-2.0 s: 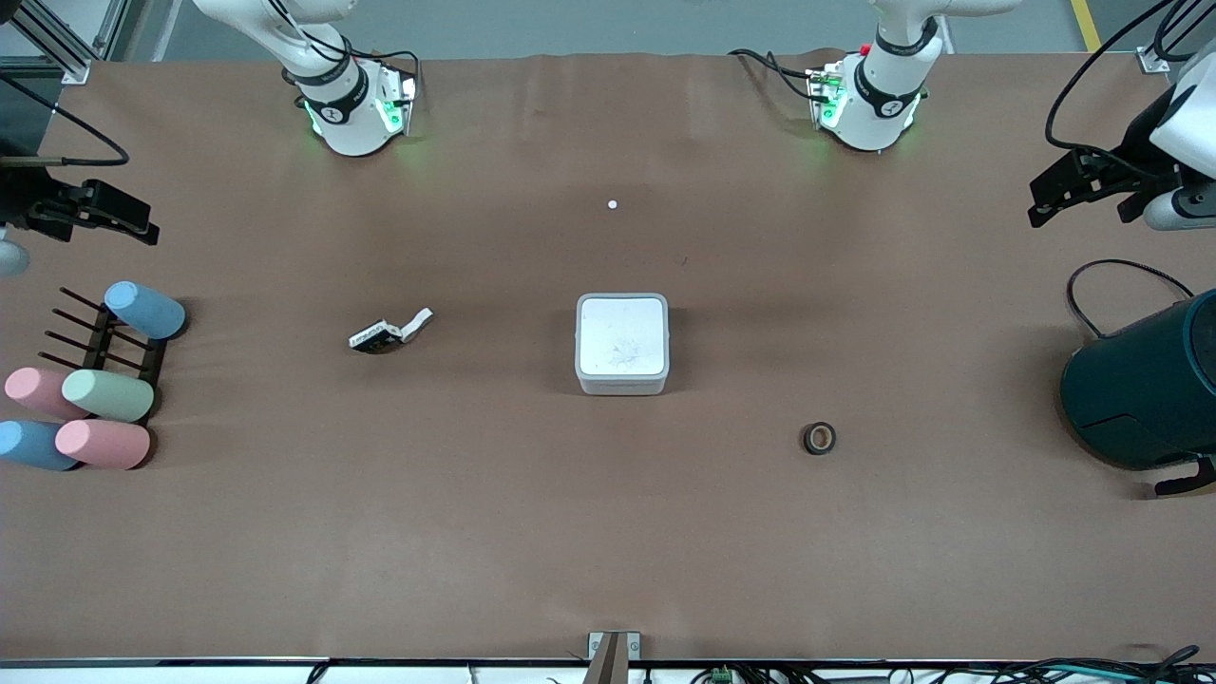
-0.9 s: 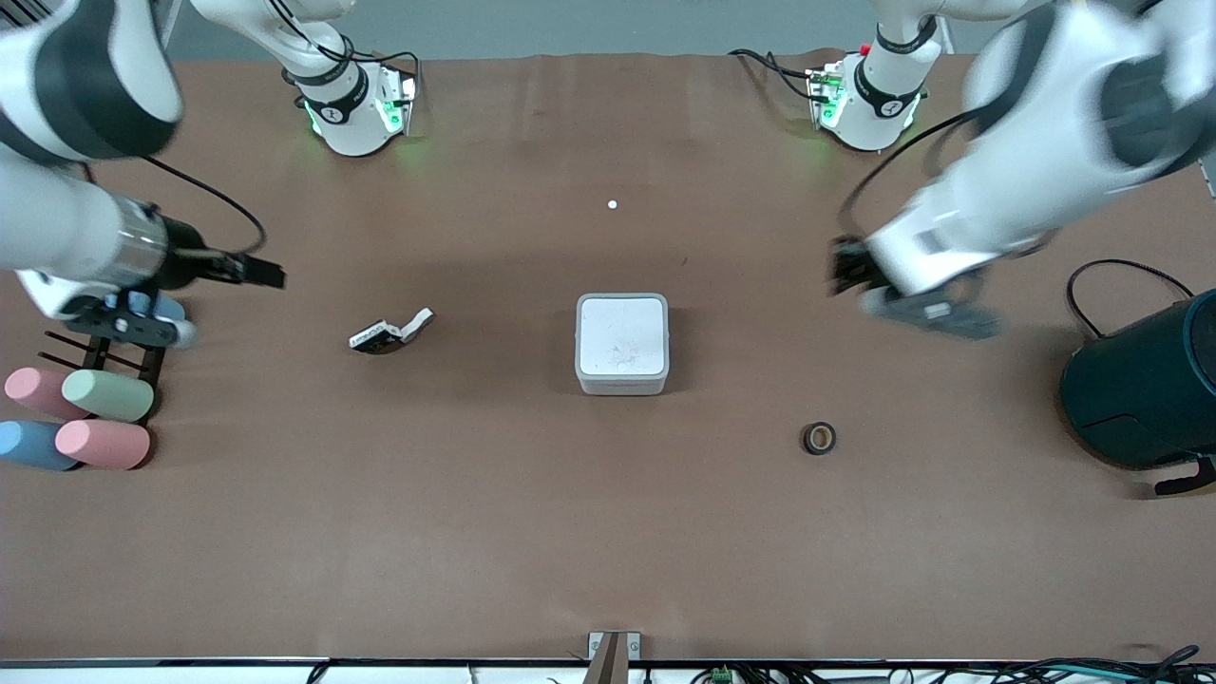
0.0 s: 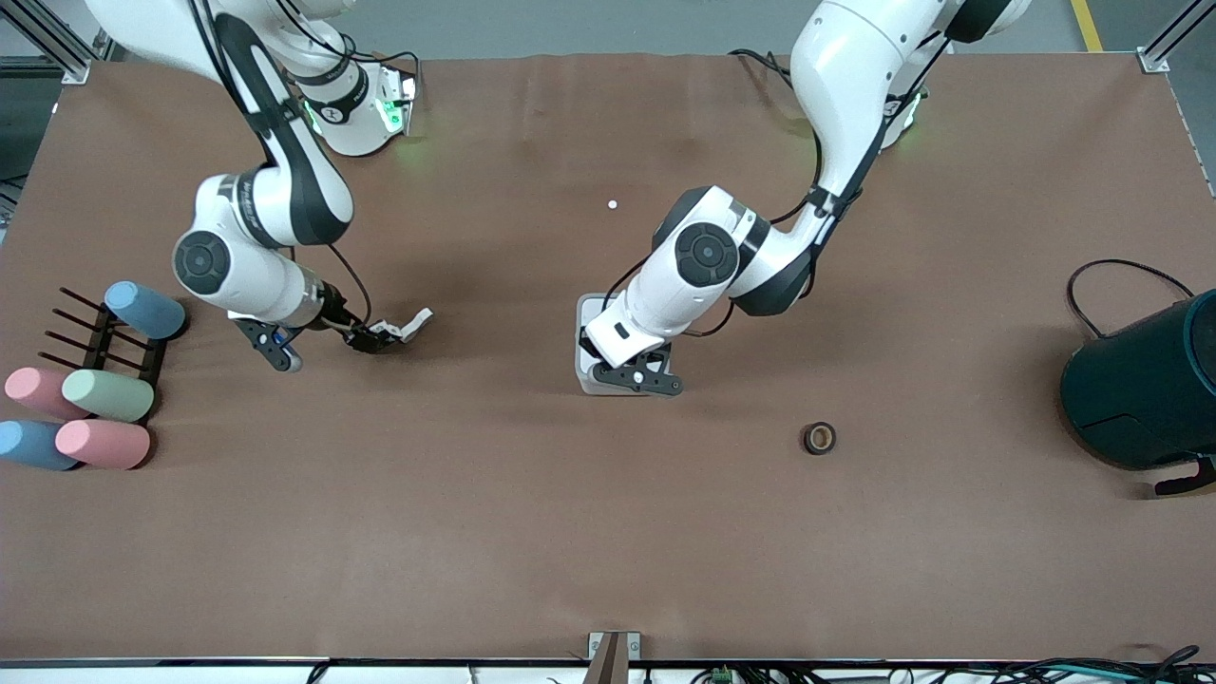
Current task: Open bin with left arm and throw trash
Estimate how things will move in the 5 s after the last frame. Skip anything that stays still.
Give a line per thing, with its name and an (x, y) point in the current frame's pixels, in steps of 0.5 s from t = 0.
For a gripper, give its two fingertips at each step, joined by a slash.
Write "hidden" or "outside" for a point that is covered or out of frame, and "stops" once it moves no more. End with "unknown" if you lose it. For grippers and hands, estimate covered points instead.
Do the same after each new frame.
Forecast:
white bin lid: (621, 336) (621, 336) (621, 315) (621, 291) stops
black and white trash piece: (376, 338) (376, 338) (379, 350) (420, 354) (540, 355) (600, 352) (622, 350) stops
robot's left gripper: (607, 359)/(607, 359) (610, 362)/(611, 362) (680, 371)/(681, 371) (817, 416)/(836, 420) (821, 435)/(873, 450) (799, 431)/(848, 443) (808, 432)/(835, 439) (774, 409)/(803, 413) (661, 360)/(687, 360) (639, 354)/(666, 354) (634, 363)/(688, 362)
robot's right gripper: (344, 306)/(375, 340) (366, 329)/(385, 364) (381, 343)/(387, 352) (405, 356)/(411, 366) (548, 352)/(554, 362) (612, 343)/(618, 352) (603, 328)/(621, 353) (557, 349)/(573, 378) (437, 350)/(458, 381) (392, 329)/(423, 350) (400, 316)/(433, 332)

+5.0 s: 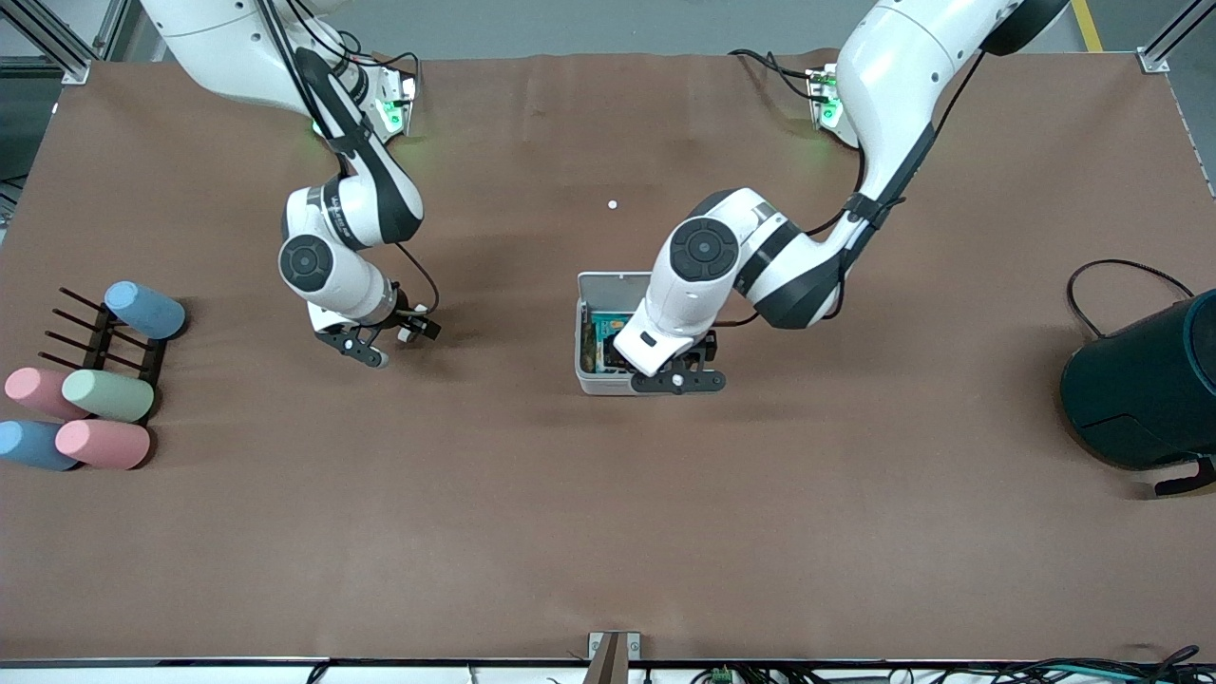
small white stick: (412, 323) (420, 326) (428, 330) (450, 334) (570, 350) (595, 353) (612, 356) (618, 359) stops
robot's left gripper: (632, 361)/(686, 360) (746, 390)/(807, 382) (874, 354)/(947, 352) (1010, 244)/(1093, 241) (1042, 235)/(1131, 235) (1035, 241)/(1119, 238) (1040, 246)/(1124, 243) (1046, 249)/(1131, 245) (1055, 250)/(1139, 245) (1067, 255)/(1150, 248) (1076, 257)/(1160, 249)
robot's right gripper: (398, 315)/(432, 332) (412, 320)/(425, 327) (416, 321)/(425, 325) (451, 329)/(459, 336) (579, 349)/(586, 355) (616, 356)/(622, 361) (611, 353)/(626, 364) (603, 348)/(633, 369) (510, 367)/(537, 397) (283, 292)/(316, 324) (80, 219)/(134, 232)

